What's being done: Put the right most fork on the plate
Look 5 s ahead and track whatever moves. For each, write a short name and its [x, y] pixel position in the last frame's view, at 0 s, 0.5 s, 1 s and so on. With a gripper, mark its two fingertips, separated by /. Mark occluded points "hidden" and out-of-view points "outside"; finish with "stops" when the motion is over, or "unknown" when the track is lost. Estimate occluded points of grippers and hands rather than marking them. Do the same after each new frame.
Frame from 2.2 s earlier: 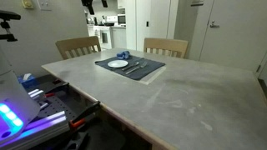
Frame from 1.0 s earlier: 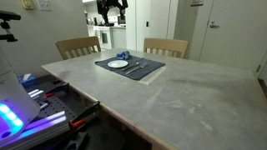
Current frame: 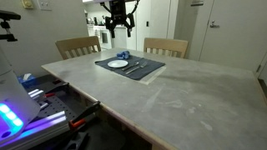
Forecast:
gripper: [130, 37]/[115, 38] [134, 47]/[119, 45] [135, 50]/[120, 48] [136, 55]/[122, 53] [142, 57]/[130, 54] [146, 63]/[135, 59] [146, 67]/[136, 62] [146, 67]/[136, 63] [145, 67]/[135, 64] [144, 69]/[134, 66] [145, 69]/[134, 66]

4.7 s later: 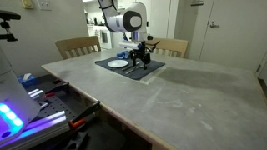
silver fork: [137, 68] [137, 68] [137, 68] [137, 68] [138, 68] [137, 68] [134, 66] [126, 63] [116, 63] [114, 65] [114, 65]
gripper: [145, 69]/[135, 66] [144, 69]/[134, 66] [143, 69]/[135, 67] [142, 69]/[136, 68] [140, 69]/[139, 69] [140, 68]/[139, 68] [137, 67]/[136, 67] [129, 62]/[128, 61] [118, 64]/[117, 63] [116, 66]/[115, 65] [115, 65]/[115, 65]

